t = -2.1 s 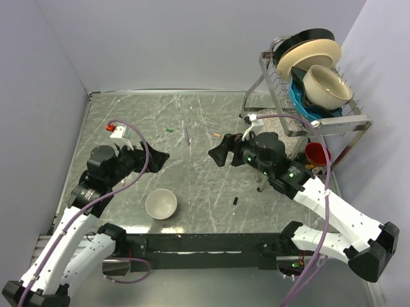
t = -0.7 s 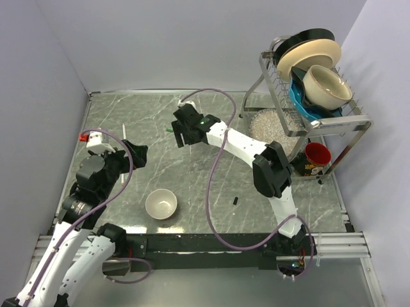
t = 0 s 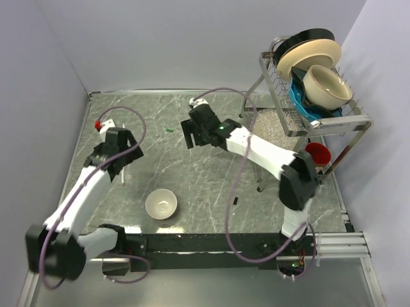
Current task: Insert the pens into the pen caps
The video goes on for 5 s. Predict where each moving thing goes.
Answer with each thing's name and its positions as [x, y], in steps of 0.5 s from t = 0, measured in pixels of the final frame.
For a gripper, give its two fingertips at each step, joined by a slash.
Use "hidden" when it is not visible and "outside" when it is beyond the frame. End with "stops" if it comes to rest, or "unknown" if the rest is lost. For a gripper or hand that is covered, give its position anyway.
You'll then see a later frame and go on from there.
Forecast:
white pen with orange tip: [123, 175] [123, 175] [130, 170] [137, 165] [144, 160] [166, 157] [168, 159] [164, 160] [161, 159] [157, 155] [156, 155]
robot's left gripper: [116, 162]/[136, 152] [115, 176]/[127, 169] [118, 180]/[128, 174] [123, 177]/[125, 175] [142, 166]/[143, 166] [165, 164]/[166, 164] [168, 165]/[169, 165] [167, 164]/[171, 165] [167, 165]/[168, 165] [162, 161]/[163, 161] [162, 161]/[163, 162]
robot's right gripper: [190, 142]/[209, 136] [188, 136]/[206, 131] [188, 137]/[206, 132] [192, 137]/[210, 133] [188, 141]/[205, 139] [169, 142]/[181, 143] [164, 149]/[168, 149] [161, 148]/[161, 148] [163, 139]/[176, 139] [193, 108]/[209, 107] [206, 119]/[219, 117]

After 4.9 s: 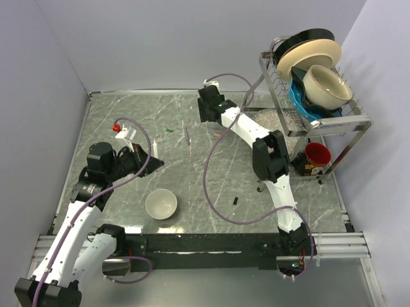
white pen with orange tip: [156, 155] [156, 155] [156, 155] [156, 155] [155, 155] [155, 155] [156, 156] [163, 160] [175, 163] stops
orange pen cap: [217, 135] [217, 135] [217, 135] hidden hidden hidden [212, 153] [203, 152] [189, 138] [178, 140] [176, 144]
robot's left gripper: [162, 161]/[163, 162] [162, 161]/[163, 162] [162, 161]/[163, 162] [162, 161]/[162, 162] [161, 161]/[162, 161] [161, 161]/[162, 161] [161, 161]/[162, 161] [168, 168]/[169, 168] [181, 171]/[182, 171] stops
robot's right gripper: [206, 118]/[219, 116] [206, 124]/[220, 123] [208, 130]/[221, 129] [209, 135]/[220, 134] [211, 136]/[219, 135] [215, 136]/[218, 136] [212, 148]/[214, 147] [201, 155]/[203, 155] [189, 129]/[191, 129] [174, 136]/[176, 136] [175, 140]/[177, 140]

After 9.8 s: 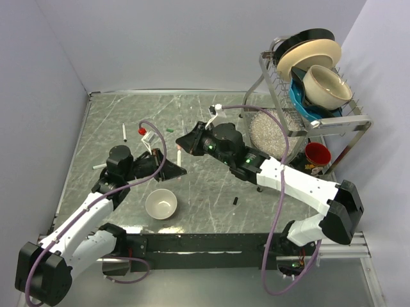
white pen with orange tip: [179, 164] [178, 159] [178, 155] [176, 159] [176, 164] [176, 165] [178, 164] [179, 165] [177, 167] [175, 170] [175, 174]
robot's left gripper: [185, 170]/[185, 170] [187, 165]/[187, 165] [185, 164]/[185, 164] [183, 161]/[183, 162] [182, 171]/[183, 172] [182, 172]/[183, 173] [183, 171]/[184, 172] [184, 170]/[185, 171] [182, 172]/[183, 174] [179, 176]/[180, 177] [179, 180]/[179, 181]
robot's right gripper: [178, 141]/[180, 141] [181, 138]/[182, 138] [181, 137]/[183, 137] [175, 144]/[189, 140] [169, 140]/[181, 133] [168, 146]/[176, 140] [173, 148]/[175, 147] [176, 149]/[178, 148] [173, 153]/[174, 152] [171, 158]/[173, 157] [170, 162]/[172, 161]

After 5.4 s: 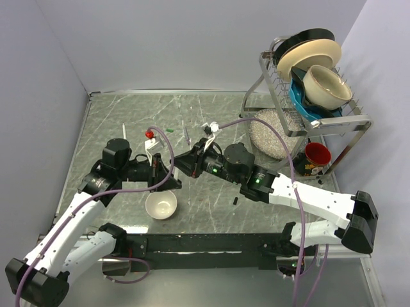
white pen with orange tip: [176, 175] [174, 172] [173, 169] [167, 149] [176, 156] [183, 166] [187, 170] [191, 173] stops
orange pen cap: hidden hidden hidden [165, 137] [173, 145] hidden hidden [186, 163] stops
robot's left gripper: [181, 182]/[181, 183] [179, 182]/[180, 183] [179, 176]/[179, 177] [175, 157]/[175, 158] [181, 161]/[182, 161] [188, 175]/[190, 175] [181, 181]/[185, 179] [156, 155]/[167, 150] [124, 131]/[131, 126] [120, 134]/[126, 130] [123, 134]/[124, 134]
robot's right gripper: [170, 164]/[172, 163] [167, 165]/[169, 164] [167, 156]/[169, 155] [170, 168]/[187, 162] [197, 169]/[214, 164] [205, 166]/[223, 162] [204, 168]/[222, 163] [208, 168]/[225, 163] [209, 171]/[225, 165] [205, 174]/[221, 167] [205, 174]/[221, 167]

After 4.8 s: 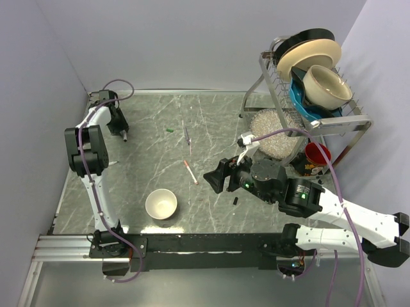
white pen with black tip: [124, 132] [129, 145] [136, 154] [148, 157] [163, 159] [172, 162] [177, 164] [178, 163] [176, 161] [168, 158] [164, 156]
robot's left gripper: [121, 135]/[127, 132] [125, 138]/[127, 138] [134, 157]/[136, 156] [146, 158]/[147, 158] [164, 160]/[165, 160] [172, 162]/[173, 162] [177, 164]/[177, 164] [180, 166]/[181, 166] [180, 166]/[180, 166] [168, 161]/[168, 161] [166, 161]/[167, 161]
robot's right gripper: [205, 174]/[221, 167] [203, 175]/[219, 168] [198, 178]/[213, 172] [187, 173]/[204, 170] [170, 154]/[186, 154] [169, 151]/[183, 153] [173, 151]/[175, 151] [172, 151]/[174, 151] [176, 148]/[186, 148] [221, 174]/[225, 174] [235, 195]/[235, 195]

